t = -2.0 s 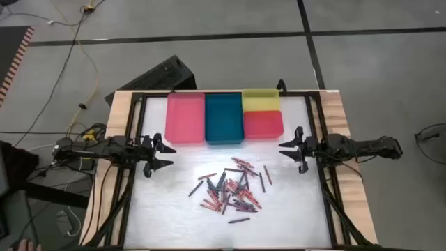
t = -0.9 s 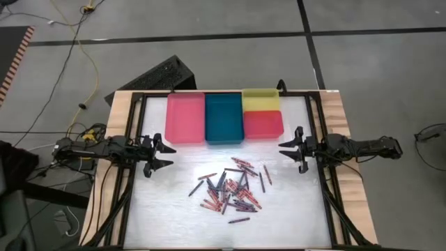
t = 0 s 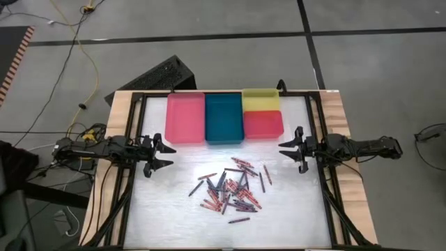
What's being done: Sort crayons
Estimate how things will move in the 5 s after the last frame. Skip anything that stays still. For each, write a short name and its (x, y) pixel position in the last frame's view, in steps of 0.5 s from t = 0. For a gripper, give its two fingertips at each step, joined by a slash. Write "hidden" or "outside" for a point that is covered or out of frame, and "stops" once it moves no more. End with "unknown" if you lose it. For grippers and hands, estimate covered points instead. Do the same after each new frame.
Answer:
robot's left gripper: (176, 153)/(174, 162) (176, 153)/(174, 162) (176, 153)/(174, 162) (176, 153)/(174, 162) (176, 153)/(174, 162) (176, 153)/(174, 162) (176, 153)/(174, 162) (176, 145)/(175, 155) (174, 141)/(173, 150) stops
robot's right gripper: (277, 152)/(276, 146) (277, 152)/(276, 146) (277, 152)/(276, 146) (277, 152)/(276, 146) (277, 152)/(276, 146) (277, 152)/(276, 146) (277, 150)/(277, 144) (283, 140)/(281, 135) (271, 137)/(273, 132) (271, 164)/(275, 160) (269, 178)/(273, 175)

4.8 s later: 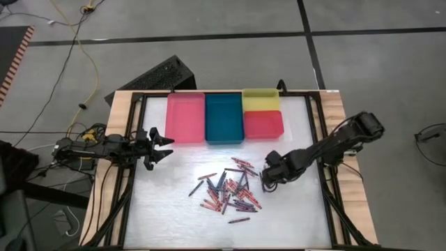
robot's right gripper: (272, 176)/(276, 172) (265, 178)/(270, 175) (262, 173)/(267, 170) (265, 173)/(267, 172) (264, 168)/(264, 168) (245, 148)/(245, 147) (257, 130)/(257, 130) (257, 126)/(257, 125) (259, 123)/(259, 123) (258, 122)/(259, 122) (254, 124)/(257, 122)

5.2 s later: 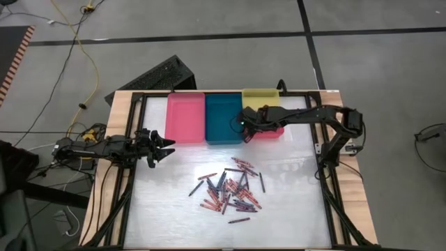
robot's right gripper: (249, 125)/(251, 123) (259, 157)/(261, 155) (263, 176)/(266, 174) (262, 181)/(265, 179) (262, 182)/(265, 180) (261, 183)/(264, 181) (264, 185)/(264, 185) (257, 176)/(257, 176) (239, 145)/(239, 145) (229, 122)/(229, 121) (227, 124)/(227, 124)

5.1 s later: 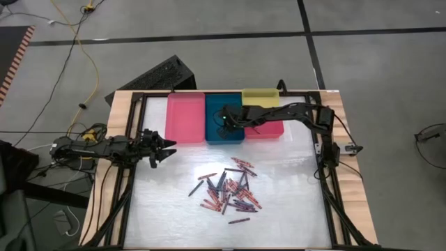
robot's right gripper: (227, 124)/(227, 124) (226, 129)/(228, 126) (215, 143)/(217, 139) (242, 171)/(244, 167) (243, 159)/(244, 154) (239, 157)/(240, 153) (240, 160)/(242, 155) (241, 162)/(242, 157) (242, 162)/(244, 159) (244, 160)/(244, 160) (235, 157)/(235, 157)

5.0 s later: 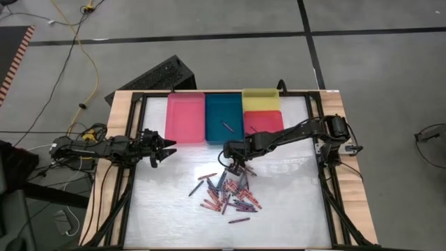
orange crayon: hidden (210, 137) (197, 123) (189, 123) hidden hidden (192, 129) stops
robot's right gripper: (234, 157)/(234, 157) (205, 135)/(205, 135) (194, 122)/(194, 122) (188, 123)/(188, 122) (191, 127)/(192, 125) (195, 121)/(197, 117) (213, 148)/(214, 143) (196, 179)/(195, 174) (194, 190)/(192, 185) (200, 191)/(198, 187) (202, 188)/(200, 184)

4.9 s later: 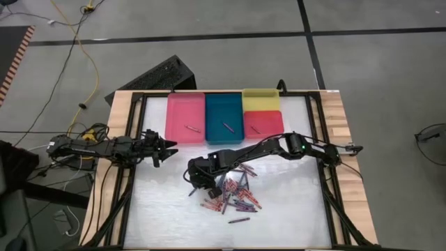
blue crayon: (196, 188) (196, 188) (195, 186) hidden hidden hidden hidden hidden hidden (262, 102) hidden
red crayon: hidden hidden hidden hidden (209, 167) (205, 157) stops
robot's left gripper: (177, 144)/(178, 150) (177, 144)/(178, 150) (177, 144)/(178, 150) (177, 144)/(178, 150) (177, 144)/(178, 150) (178, 146)/(179, 152) (178, 146)/(179, 153) (178, 146)/(179, 153) (178, 145)/(179, 152) (178, 148)/(179, 155) (179, 151)/(180, 160)
robot's right gripper: (201, 188)/(199, 184) (204, 184)/(203, 181) (204, 182)/(204, 181) (207, 169)/(207, 169) (220, 154)/(220, 154) (235, 116)/(235, 116) (254, 89)/(254, 89) (264, 101)/(264, 101) (263, 101)/(263, 100) (260, 105)/(261, 103) (251, 111)/(253, 108)

